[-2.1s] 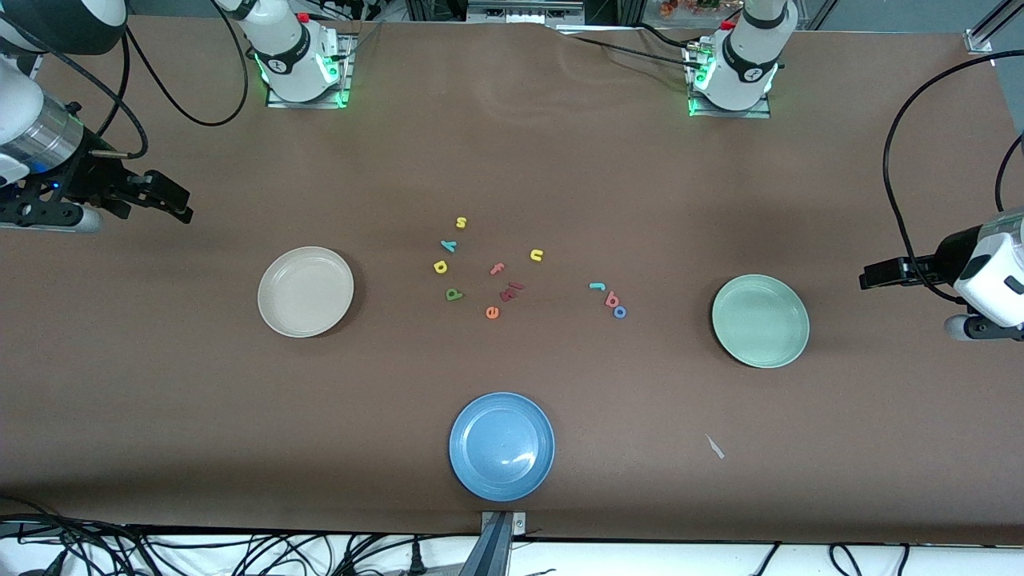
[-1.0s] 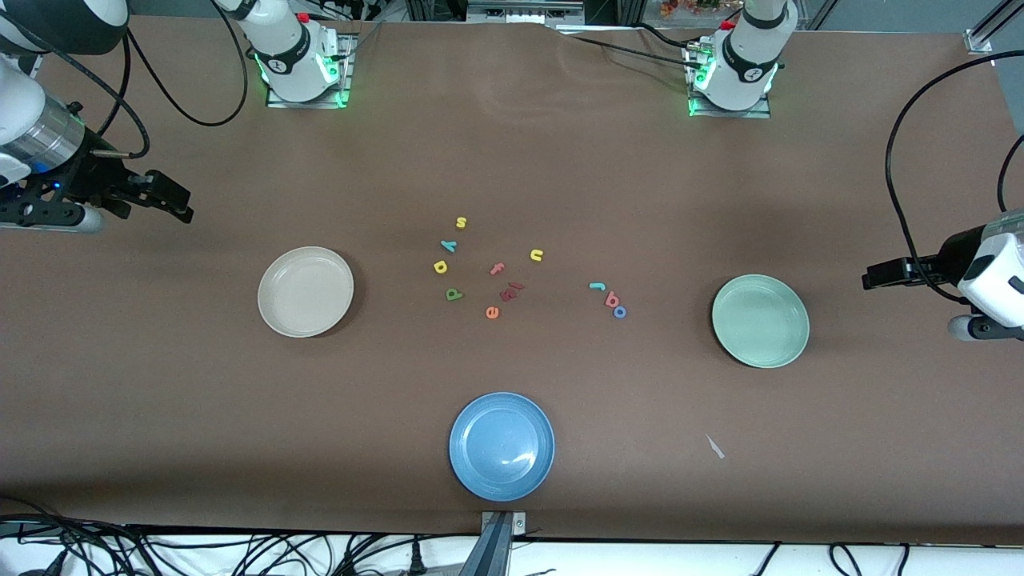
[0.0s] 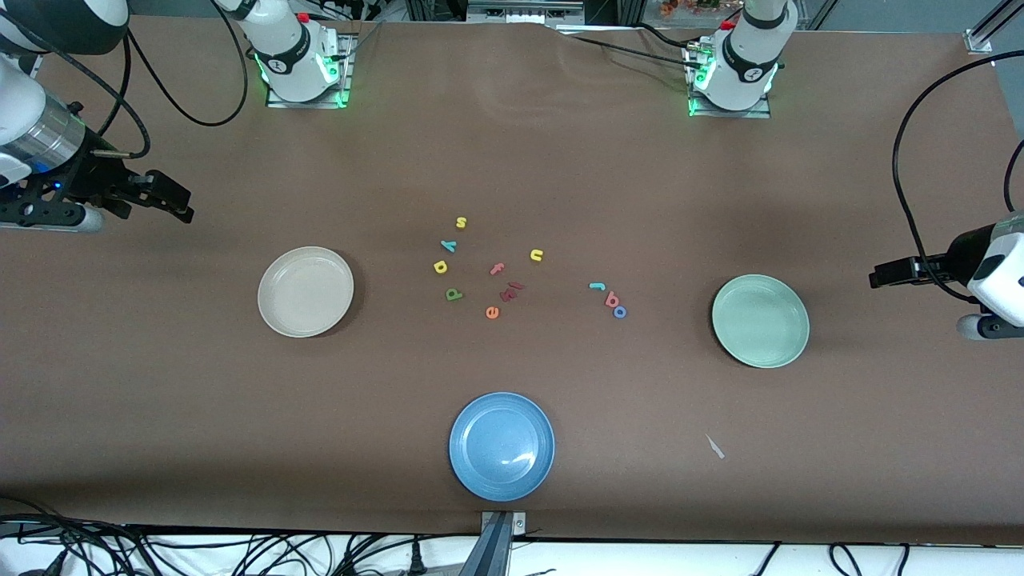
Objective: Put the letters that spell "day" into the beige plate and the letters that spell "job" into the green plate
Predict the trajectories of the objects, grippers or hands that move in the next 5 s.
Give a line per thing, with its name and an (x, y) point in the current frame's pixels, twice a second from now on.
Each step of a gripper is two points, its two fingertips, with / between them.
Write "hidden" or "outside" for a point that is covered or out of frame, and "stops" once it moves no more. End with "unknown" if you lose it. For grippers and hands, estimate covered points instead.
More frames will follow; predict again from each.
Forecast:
robot's left gripper: (872, 280)/(930, 277) (867, 280)/(925, 277) (863, 280)/(921, 278) (863, 280)/(920, 278) (863, 280)/(921, 278) (863, 280)/(921, 278) (863, 280)/(920, 278) (828, 264)/(885, 263) (726, 263)/(778, 255) (655, 307)/(698, 290) (620, 332)/(654, 312)
robot's right gripper: (133, 215)/(189, 219) (133, 215)/(189, 219) (133, 215)/(189, 219) (133, 215)/(189, 219) (133, 215)/(189, 219) (133, 216)/(189, 219) (133, 216)/(189, 219) (133, 216)/(189, 219) (155, 220)/(211, 222) (252, 236)/(304, 230) (343, 249)/(389, 236)

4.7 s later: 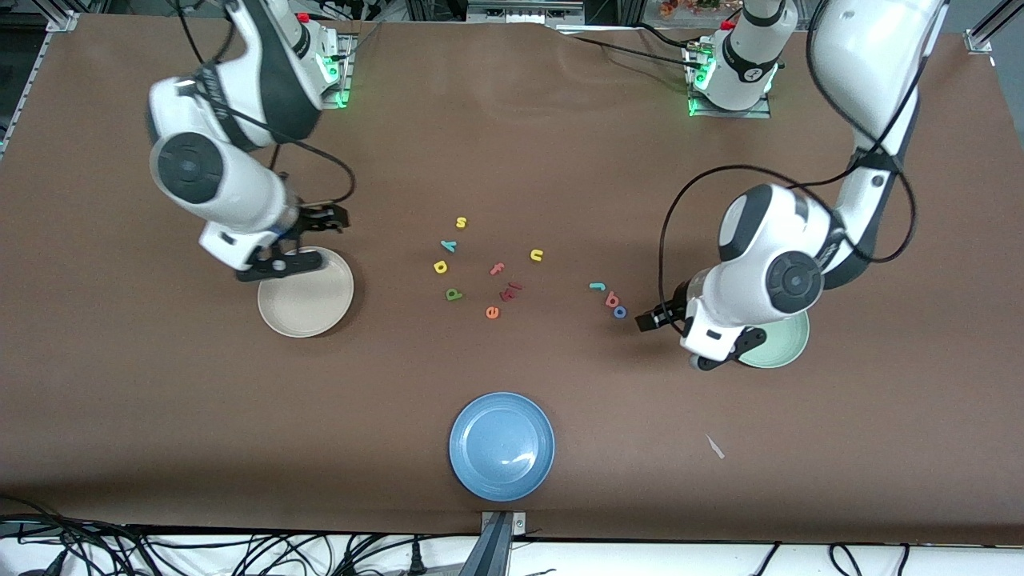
yellow letter a: (440, 267) (440, 267) (440, 267) (440, 267) (440, 267) hidden hidden hidden hidden (323, 286) (323, 286)
blue letter o: (619, 312) (619, 312) hidden hidden hidden hidden hidden hidden (776, 317) hidden (776, 317)
robot's left gripper: (641, 319)/(680, 301) (615, 331)/(647, 312) (606, 317)/(631, 303) (607, 312)/(625, 302) (609, 312)/(624, 304) (624, 313)/(634, 308) (740, 274)/(753, 270) (787, 307)/(798, 305) (776, 303)/(798, 298) (719, 286)/(763, 272) (612, 311)/(643, 292)
robot's right gripper: (287, 238)/(337, 229) (372, 255)/(417, 244) (416, 262)/(449, 266) (423, 263)/(449, 268) (430, 266)/(451, 271) (436, 268)/(449, 270) (382, 275)/(397, 276) (309, 291)/(323, 290) (311, 285)/(351, 282) (390, 252)/(428, 260) (432, 241)/(463, 254)

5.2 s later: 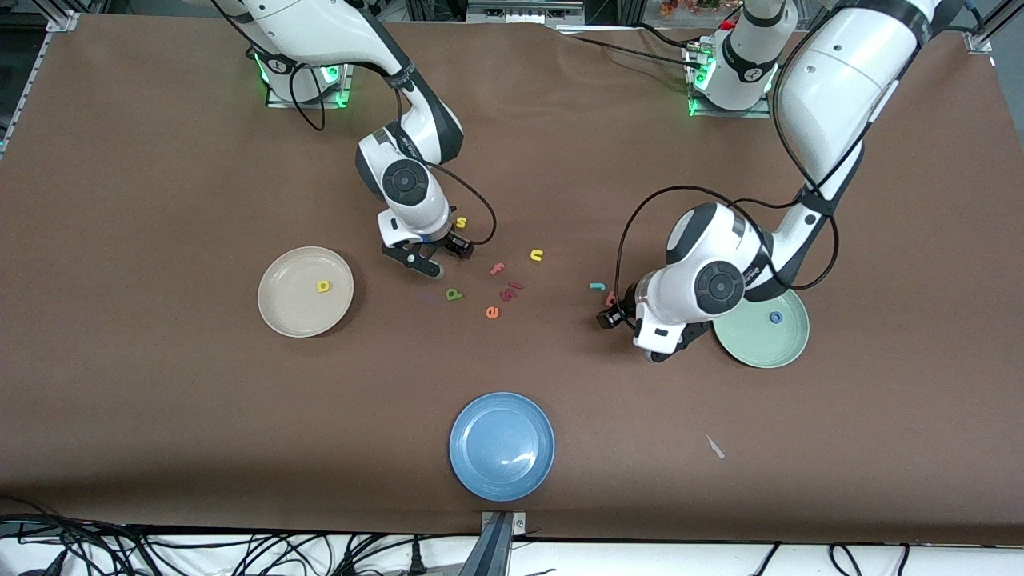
red letter b: (611, 299) hidden hidden hidden hidden hidden hidden hidden hidden (746, 307) (746, 307)
robot's left gripper: (603, 314)/(631, 297) (595, 308)/(620, 292) (596, 305)/(619, 291) (602, 301)/(612, 295) (632, 294)/(644, 289) (727, 279)/(740, 275) (749, 296)/(761, 293) (731, 297)/(762, 287) (662, 298)/(694, 269) (611, 320)/(627, 283) (600, 304)/(610, 267)
robot's right gripper: (432, 240)/(461, 254) (439, 244)/(455, 251) (439, 244)/(453, 250) (354, 264)/(371, 267) (300, 278)/(317, 278) (283, 274)/(317, 273) (344, 278)/(386, 271) (391, 294)/(432, 277) (420, 306)/(447, 275) (449, 308)/(460, 271) (448, 322)/(450, 287)

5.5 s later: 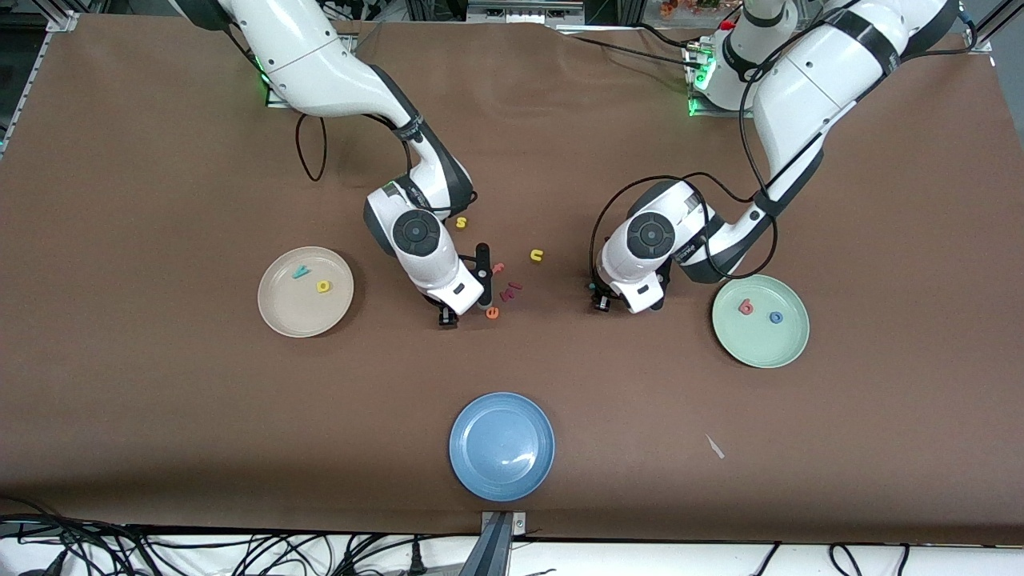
teal letter j: (597, 286) (638, 289) (679, 292) (740, 308) (739, 326) stops
robot's left gripper: (594, 298)/(599, 276) (597, 293)/(599, 288) (666, 302)/(669, 297) (751, 310)/(755, 306) (738, 329)/(742, 324) (763, 339)/(795, 318) (834, 307)/(887, 292) (854, 301)/(909, 288) (843, 298)/(899, 286) (832, 301)/(889, 294) (842, 294)/(902, 294)
robot's right gripper: (454, 320)/(453, 291) (456, 309)/(456, 298) (387, 306)/(390, 294) (301, 304)/(308, 293) (284, 303)/(302, 283) (262, 317)/(302, 292) (222, 295)/(272, 272) (163, 242)/(223, 230) (123, 225)/(181, 223) (127, 221)/(185, 218) (128, 220)/(188, 217)

